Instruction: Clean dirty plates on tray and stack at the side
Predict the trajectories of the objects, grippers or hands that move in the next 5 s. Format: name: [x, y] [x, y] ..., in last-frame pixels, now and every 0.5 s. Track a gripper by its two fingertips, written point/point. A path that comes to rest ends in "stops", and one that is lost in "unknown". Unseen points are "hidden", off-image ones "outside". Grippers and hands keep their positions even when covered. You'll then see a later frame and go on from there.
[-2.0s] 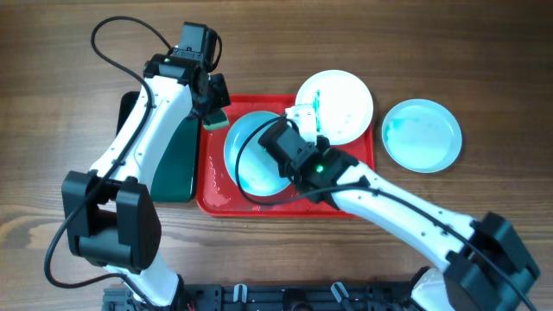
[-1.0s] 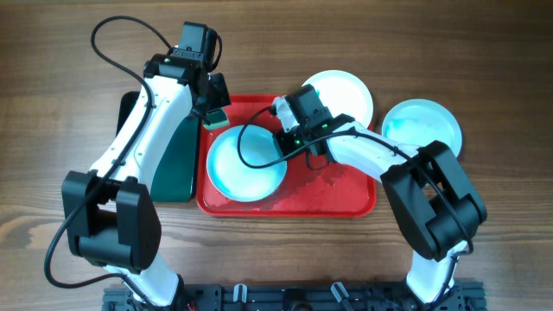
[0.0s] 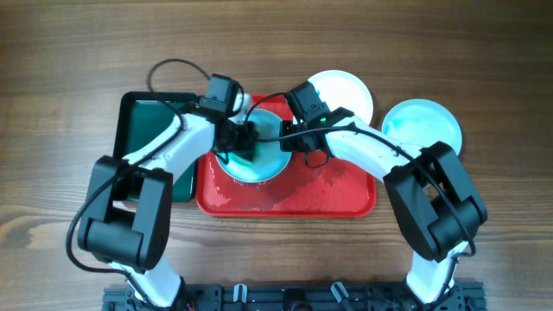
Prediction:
light blue plate: [253, 145] [252, 142] [250, 141] [243, 152] [289, 143] [297, 128] [307, 124] [361, 109] [406, 107] [422, 127] [422, 136]
green sponge: [243, 151] [239, 143] [223, 113] [223, 113] [226, 114] [230, 119] stops
robot's left gripper: [254, 145]/[254, 145] [232, 134]/[232, 134] [218, 99]/[218, 99] [218, 99]/[218, 99] [223, 101]/[223, 101] [227, 106]/[227, 106] stops
robot's right gripper: [289, 139]/[290, 139] [289, 139]/[289, 139] [276, 150]/[294, 152] [280, 156]/[280, 156] [329, 136]/[329, 136] [326, 129]/[326, 129] [329, 125]/[329, 125] [349, 134]/[349, 134] [462, 124]/[462, 124] [451, 145]/[453, 147] [426, 110]/[441, 119]

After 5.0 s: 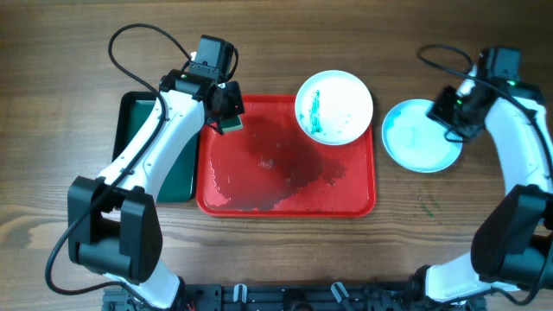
white plate: [334, 107] [334, 107] [324, 116] [298, 131] [286, 136] [284, 136] [282, 139] [277, 146] [272, 147] [269, 144] [266, 140]
green sponge: [230, 119] [230, 119] [230, 119] [230, 119] [229, 124] [250, 131] [270, 142] [268, 141] [259, 137] [255, 136] [251, 135]
robot's left gripper: [227, 107]/[227, 107] [227, 107]/[227, 107] [227, 107]/[227, 107] [227, 107]/[227, 107] [227, 110]/[227, 110] [248, 115]/[248, 115] [266, 135]/[266, 135] [272, 112]/[272, 112] [252, 140]/[252, 140] [286, 154]/[286, 154] [239, 128]/[239, 128]
robot's right gripper: [426, 110]/[441, 119] [372, 91]/[389, 93] [367, 107]/[367, 107] [327, 137]/[327, 137] [315, 144]/[327, 146] [318, 144]/[318, 144] [316, 148]/[316, 148] [315, 148]/[315, 148] [307, 144]/[308, 144] [307, 137]/[307, 137] [303, 138]/[303, 138]

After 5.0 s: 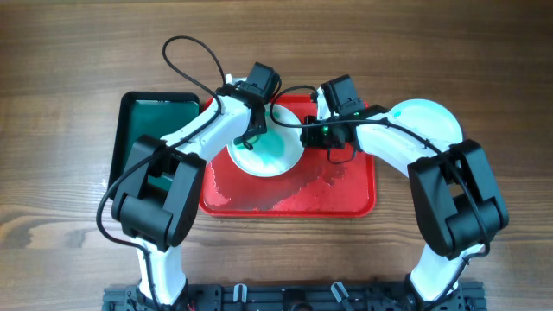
white plate: [266, 140] [268, 140] [269, 140] [269, 141] [269, 142] [271, 145] [275, 148] [283, 148] [305, 131] [326, 115] [315, 118]
green sponge: [251, 135] [264, 137] [277, 138] [279, 138] [274, 137] [263, 132] [241, 121] [225, 112] [229, 115] [233, 118] [236, 120]
robot's left gripper: [239, 128]/[239, 128] [244, 148]/[244, 148] [257, 126]/[257, 126] [256, 117]/[256, 117] [281, 151]/[281, 151] [252, 125]/[252, 125] [225, 96]/[225, 96] [222, 100]/[222, 100] [234, 109]/[234, 109] stops
robot's right gripper: [303, 138]/[303, 138] [304, 140]/[304, 140] [306, 139]/[306, 139] [306, 140]/[307, 140] [305, 142]/[305, 142] [305, 142]/[306, 143] [303, 140]/[309, 142] [333, 149]/[333, 149] [375, 127]/[375, 127] [372, 119]/[372, 119] [349, 126]/[350, 126]

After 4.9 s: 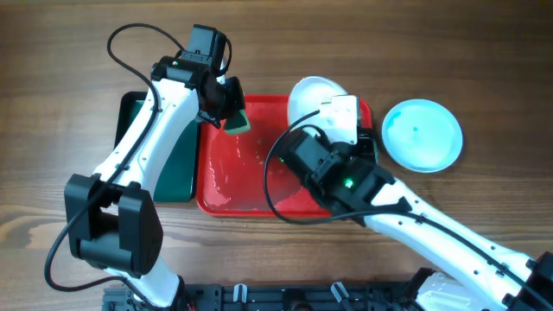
white plate: [322, 111] [286, 143] [278, 143] [278, 142] [278, 141] [275, 139] [283, 135] [309, 128] [334, 119] [345, 115] [341, 126]
green sponge: [236, 120] [236, 120] [249, 135] [252, 142] [253, 147] [251, 139] [246, 134] [241, 133] stops
robot's left gripper: [234, 109]/[234, 109] [234, 109]/[234, 109] [248, 125]/[248, 125] [251, 134]/[251, 134] [259, 144]/[259, 144] [260, 144]/[260, 144] [239, 102]/[239, 102] [224, 123]/[224, 123] [234, 124]/[234, 124] stops
robot's right gripper: [356, 122]/[357, 122] [322, 146]/[329, 147] [311, 150]/[314, 151] [312, 151]/[312, 151] [312, 151]/[313, 151] [311, 150]/[311, 150] [309, 151]/[310, 151] [329, 146]/[329, 146] [369, 128]/[369, 128] [380, 118]/[380, 118] [376, 129]/[376, 129]

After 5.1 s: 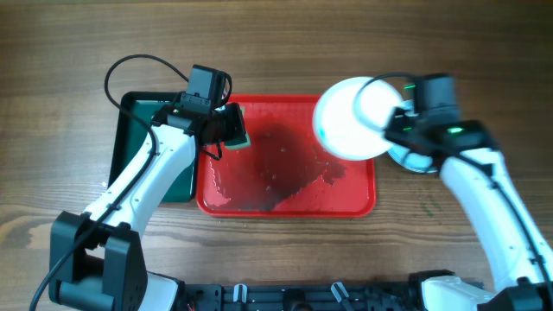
white plate: [359, 118] [398, 128] [422, 134] stops
green sponge: [237, 130] [237, 129] [219, 137] [175, 145] stops
robot's left gripper: [234, 124]/[234, 124] [234, 124]/[234, 124] [223, 130]/[223, 130] [165, 133]/[165, 133] [144, 131]/[185, 124] [135, 110]/[178, 100] stops
robot's right gripper: [396, 127]/[396, 127] [455, 157]/[456, 158] [428, 132]/[449, 147] [368, 133]/[398, 136] [367, 133]/[398, 136] [369, 125]/[408, 130] [375, 109]/[411, 124] [386, 92]/[434, 82] [375, 159]/[420, 146] [373, 166]/[417, 155] [373, 166]/[417, 155]

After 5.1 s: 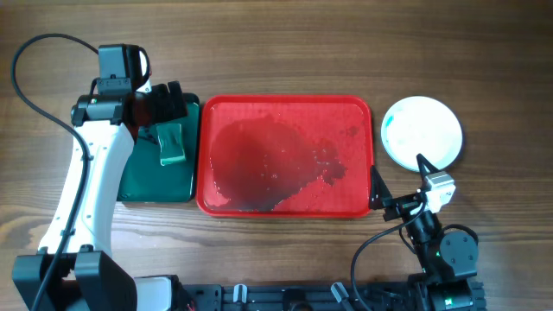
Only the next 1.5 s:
robot's left gripper: [135, 110]/[179, 100] [110, 106]/[165, 98] [135, 157]/[182, 153] [139, 166]/[184, 161]

